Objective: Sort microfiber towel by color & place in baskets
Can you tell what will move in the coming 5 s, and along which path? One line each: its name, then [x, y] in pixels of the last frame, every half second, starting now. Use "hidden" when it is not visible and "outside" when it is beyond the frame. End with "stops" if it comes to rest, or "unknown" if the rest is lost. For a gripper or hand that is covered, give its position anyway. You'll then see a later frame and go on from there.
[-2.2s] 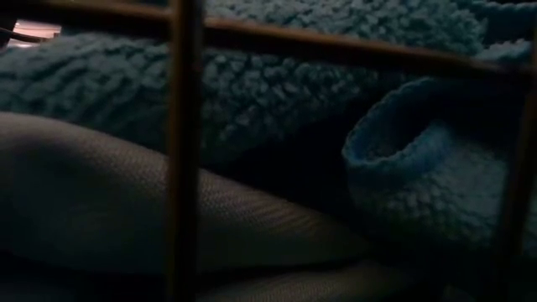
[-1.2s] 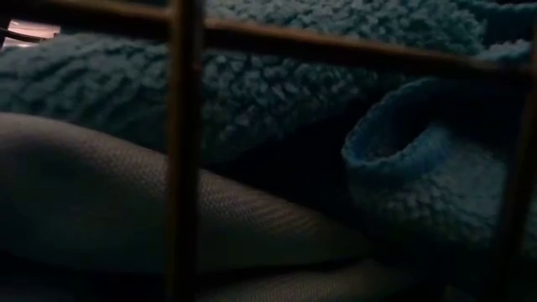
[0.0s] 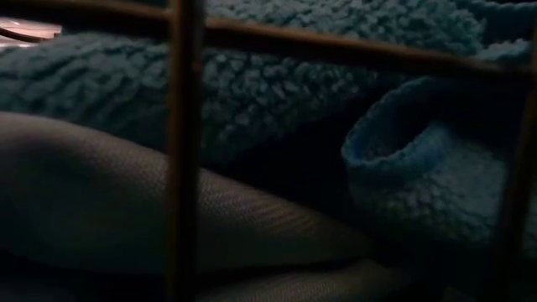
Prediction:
teal fluffy microfiber towel: [310, 96] [310, 96] [311, 99] [313, 117] [311, 122] [302, 107] [312, 123] [310, 121] stops
dark microfiber towel: hidden hidden hidden [147, 44] [134, 42] [109, 34] [134, 44] [130, 42] [126, 40] stops

